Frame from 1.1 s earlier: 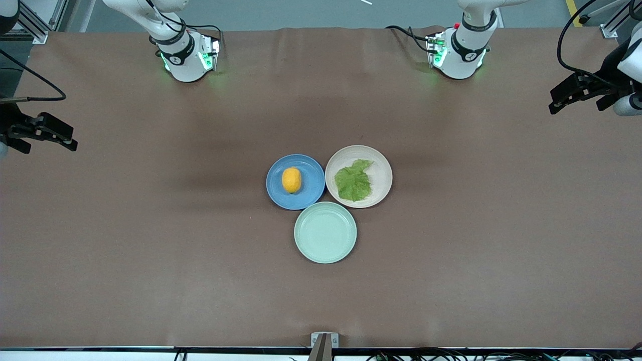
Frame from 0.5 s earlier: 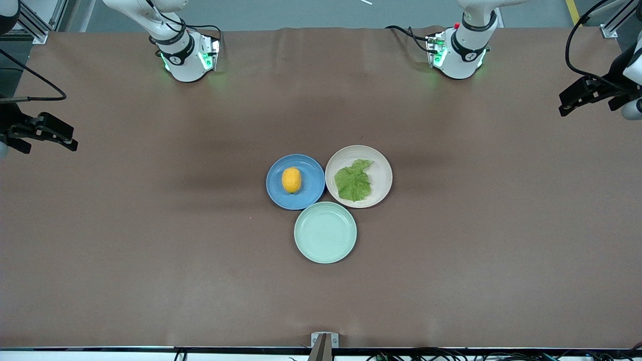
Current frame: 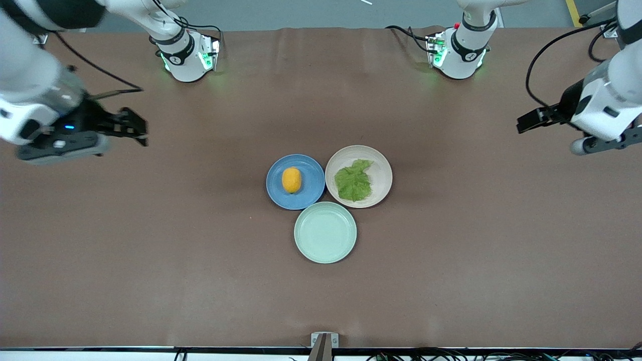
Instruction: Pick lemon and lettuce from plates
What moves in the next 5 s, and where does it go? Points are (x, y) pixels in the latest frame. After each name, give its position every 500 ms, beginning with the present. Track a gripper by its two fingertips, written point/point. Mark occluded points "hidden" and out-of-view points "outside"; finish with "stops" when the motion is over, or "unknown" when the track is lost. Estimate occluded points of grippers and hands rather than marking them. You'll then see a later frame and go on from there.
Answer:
yellow lemon: (292, 180) (292, 180) (292, 180) (292, 180) (292, 180) (292, 180) (258, 179) (199, 177) (168, 183) (150, 193) (131, 202)
green lettuce leaf: (353, 180) (353, 180) (353, 180) (353, 180) (353, 180) (353, 180) (373, 184) (409, 189) (432, 193) (451, 197) (469, 200)
robot's left gripper: (521, 129)/(558, 121) (475, 156)/(508, 146) (423, 171)/(447, 156) (378, 179)/(394, 161) (361, 182)/(373, 168) (360, 186)/(367, 176) (362, 188)/(363, 187) (407, 191)/(408, 190) (476, 197)/(477, 196) (484, 206)/(487, 203) (498, 233)/(511, 214)
robot's right gripper: (101, 152)/(143, 143) (191, 161)/(226, 151) (263, 168)/(293, 163) (270, 176)/(297, 172) (275, 180)/(301, 176) (281, 181)/(302, 178) (283, 181)/(300, 178) (212, 167)/(233, 166) (103, 186)/(123, 185) (106, 195)/(124, 195) (119, 201)/(136, 201)

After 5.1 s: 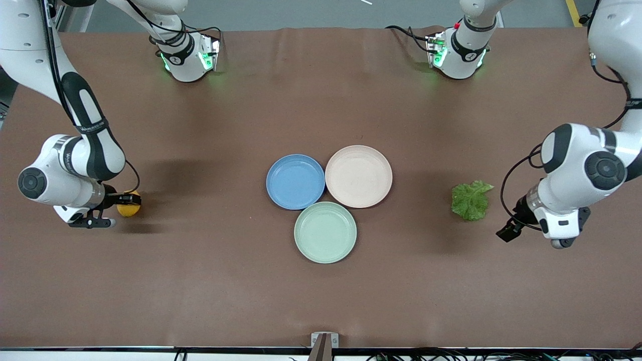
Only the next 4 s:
robot's left gripper: (501, 235)/(515, 213) (529, 213)/(557, 193) (535, 164)/(573, 149) (560, 138)/(602, 128) (557, 129)/(599, 123) (558, 122)/(600, 117) (556, 118)/(598, 113) (556, 118)/(598, 113) (543, 116)/(585, 113)
robot's right gripper: (120, 202)/(136, 202) (113, 202)/(137, 202) (74, 172)/(109, 170) (43, 140)/(85, 137) (25, 130)/(70, 127) (26, 138)/(71, 134) stops

